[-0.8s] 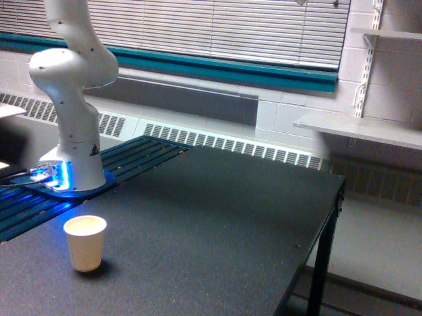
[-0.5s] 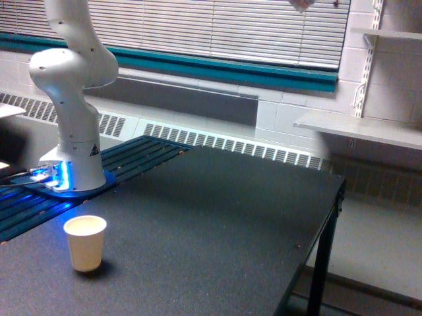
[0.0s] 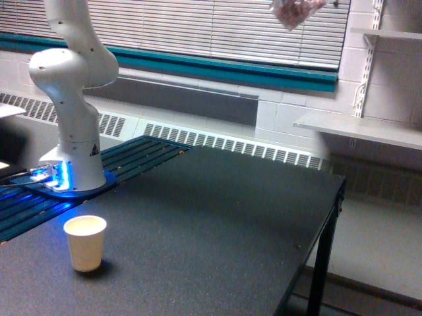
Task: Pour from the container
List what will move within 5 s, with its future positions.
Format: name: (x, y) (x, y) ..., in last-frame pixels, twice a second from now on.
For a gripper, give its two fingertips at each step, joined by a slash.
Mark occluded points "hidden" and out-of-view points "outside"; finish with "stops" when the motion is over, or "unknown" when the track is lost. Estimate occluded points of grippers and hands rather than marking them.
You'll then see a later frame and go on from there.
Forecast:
clear plastic container: (300, 4) (236, 34) (172, 68) (120, 112) (92, 136) (63, 160) (42, 181) (52, 188) (63, 194) (71, 193) (70, 187)
small reddish pieces: (295, 11) (225, 49) (157, 88) (104, 129) (75, 150) (47, 170) (26, 188) (39, 194) (51, 201) (60, 201) (60, 196)
gripper: (305, 2)/(306, 3) (241, 38)/(243, 39) (168, 81)/(171, 82) (107, 129)/(111, 129) (67, 171)/(71, 171) (47, 177)/(51, 177) (36, 183)/(39, 183) (39, 186)/(43, 186) (57, 198)/(60, 198) (71, 198)/(73, 198) (70, 190)/(72, 191)

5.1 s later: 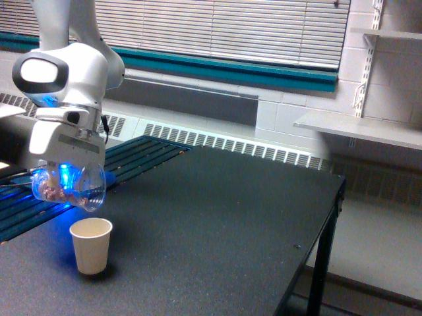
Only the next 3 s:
clear plastic container: (69, 186) (65, 184) (61, 182) (57, 183) (51, 187) (53, 189) (55, 191)
white paper cup: (91, 246) (91, 246) (91, 246) (91, 246) (91, 246) (95, 245) (100, 245)
small reddish pieces: (59, 195) (55, 192) (51, 190) (46, 190) (41, 194) (66, 213) (91, 233)
gripper: (69, 189)/(71, 189) (63, 185)/(66, 186) (63, 182)/(65, 183) (54, 183)/(56, 183) (50, 187)/(52, 188) (56, 194)/(58, 194) (58, 194)/(59, 194)

